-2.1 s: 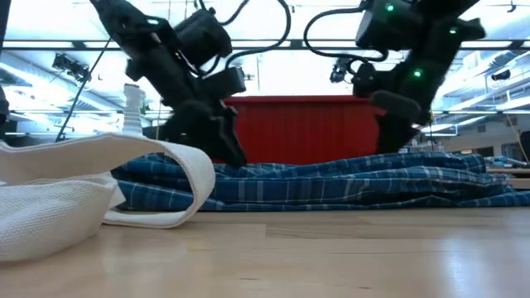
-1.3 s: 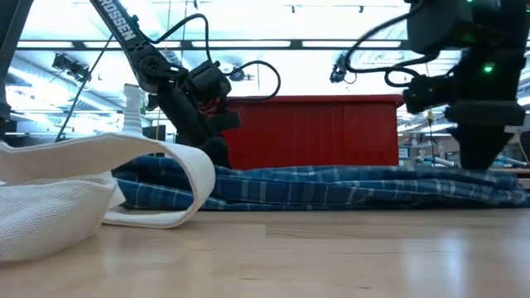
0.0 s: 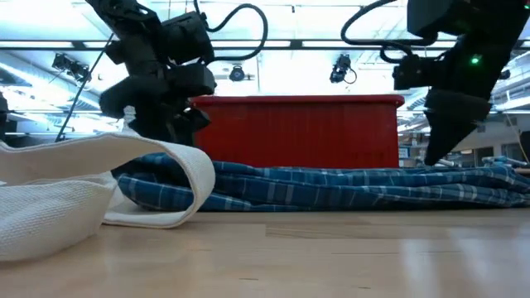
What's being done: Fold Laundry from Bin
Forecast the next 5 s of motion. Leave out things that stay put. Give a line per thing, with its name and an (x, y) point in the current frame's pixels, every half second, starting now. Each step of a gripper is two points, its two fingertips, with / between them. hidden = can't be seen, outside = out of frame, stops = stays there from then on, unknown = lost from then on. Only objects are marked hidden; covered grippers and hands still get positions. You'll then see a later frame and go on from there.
blue plaid garment: (315, 187) (315, 187) (298, 186) (293, 186) (288, 185) (294, 184) (298, 182) (298, 182) (352, 180) (367, 181) (382, 181)
robot's left gripper: (193, 166)/(177, 165) (186, 173)/(171, 174) (196, 171)/(179, 169) (211, 132)/(194, 132) (166, 172)/(141, 179) (238, 136)/(210, 136) (188, 141)/(163, 142) (173, 195)/(157, 200) (231, 186)/(208, 187) (210, 135)/(172, 131) (235, 160)/(220, 167)
robot's right gripper: (434, 165)/(435, 162) (489, 172)/(490, 170) (444, 189)/(445, 188) (399, 155)/(399, 154) (365, 155)/(366, 155) (429, 185)/(429, 185) (450, 152)/(450, 151) (464, 182)/(464, 181) (410, 181)/(410, 180) (365, 149)/(365, 148) (383, 151)/(383, 150)

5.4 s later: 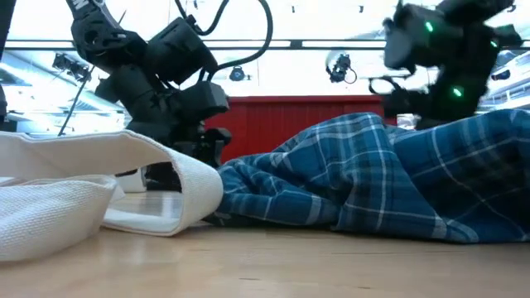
blue plaid garment: (393, 182) (393, 179) (389, 178) (388, 178) (383, 179) (383, 179) (383, 179) (378, 172) (372, 164) (366, 156) (366, 156)
robot's left gripper: (226, 202)/(208, 210) (212, 189)/(190, 194) (223, 149)/(200, 150) (244, 148)/(224, 150) (216, 152)/(182, 151) (242, 125)/(220, 126) (240, 161)/(219, 175) (246, 196)/(230, 211) (262, 88)/(262, 88) (276, 96)/(276, 97) (280, 85)/(279, 85)
robot's right gripper: (429, 193)/(429, 193) (508, 169)/(508, 168) (424, 170)/(424, 169) (370, 177)/(371, 176) (368, 134)/(368, 134) (399, 122)/(399, 122) (397, 120)/(397, 120) (394, 125)/(392, 124) (424, 86)/(418, 87) (359, 45)/(353, 54) (310, 115)/(315, 118)

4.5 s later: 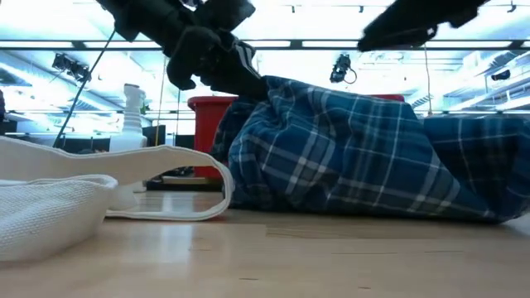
blue plaid garment: (366, 156) (366, 156) (358, 157) (356, 154) (355, 152) (352, 151) (356, 141) (352, 142) (362, 140) (327, 141) (286, 155)
robot's left gripper: (276, 96)/(276, 97) (280, 85)/(279, 85) (243, 94)/(241, 94) (201, 109)/(177, 100) (232, 142)/(223, 135) (242, 162)/(230, 149) (268, 108)/(234, 85) (287, 122)/(280, 103) (280, 112)/(279, 112) (238, 109)/(238, 108) (217, 141)/(217, 141)
robot's right gripper: (359, 45)/(353, 54) (310, 115)/(315, 118) (320, 126)/(320, 127) (318, 126)/(319, 126) (312, 120)/(313, 120) (308, 114)/(309, 114) (307, 108)/(308, 108) (305, 104)/(308, 105) (323, 79)/(324, 79) (421, 108)/(412, 121) (378, 180)/(364, 191)

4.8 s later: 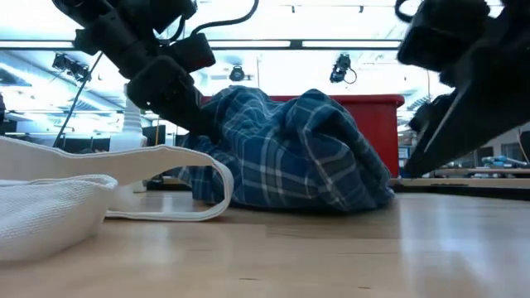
blue plaid garment: (286, 155) (286, 155) (286, 155) (286, 155) (282, 155) (277, 156) (283, 150) (284, 152) (283, 156) (282, 156) (294, 136)
robot's left gripper: (218, 140)/(218, 140) (216, 142)/(216, 142) (214, 143)/(214, 143) (215, 142)/(215, 142) (208, 144)/(208, 144) (200, 145)/(200, 145) (194, 147)/(193, 147) (187, 152)/(186, 152) stops
robot's right gripper: (416, 166)/(397, 179) (329, 135)/(331, 136) (367, 140)/(365, 146) (367, 157)/(366, 169) (328, 145)/(334, 187) (344, 120)/(358, 181) (351, 64)/(351, 144) (369, 48)/(352, 134) (406, 74)/(380, 93) (352, 152)/(350, 95) (330, 170)/(330, 141)

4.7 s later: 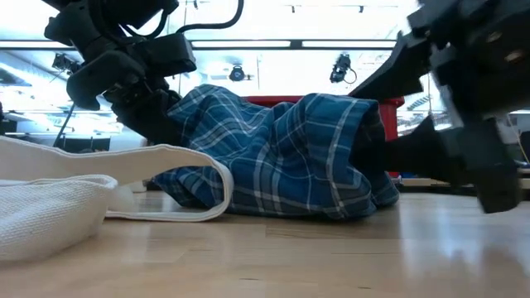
blue plaid garment: (282, 156) (302, 122) (323, 88) (344, 54) (309, 85) (301, 90) (332, 94) (414, 99) (446, 103) (438, 103) (431, 103)
robot's left gripper: (183, 156)/(182, 156) (180, 129)/(179, 129) outside outside outside outside outside outside outside outside outside
robot's right gripper: (346, 164)/(342, 109) (334, 123)/(334, 117) outside outside outside outside outside outside outside outside outside

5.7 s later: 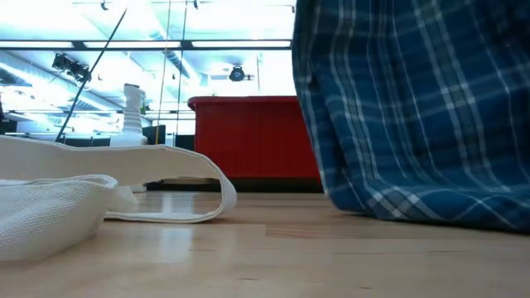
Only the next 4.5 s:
blue plaid garment: (431, 103) (426, 100) (421, 98) (422, 99) (424, 98) (429, 95) (437, 91) (429, 92) (429, 94) (420, 95)
robot's left gripper: outside outside (286, 46)/(280, 45) (266, 6)/(270, 11) outside outside outside outside outside outside

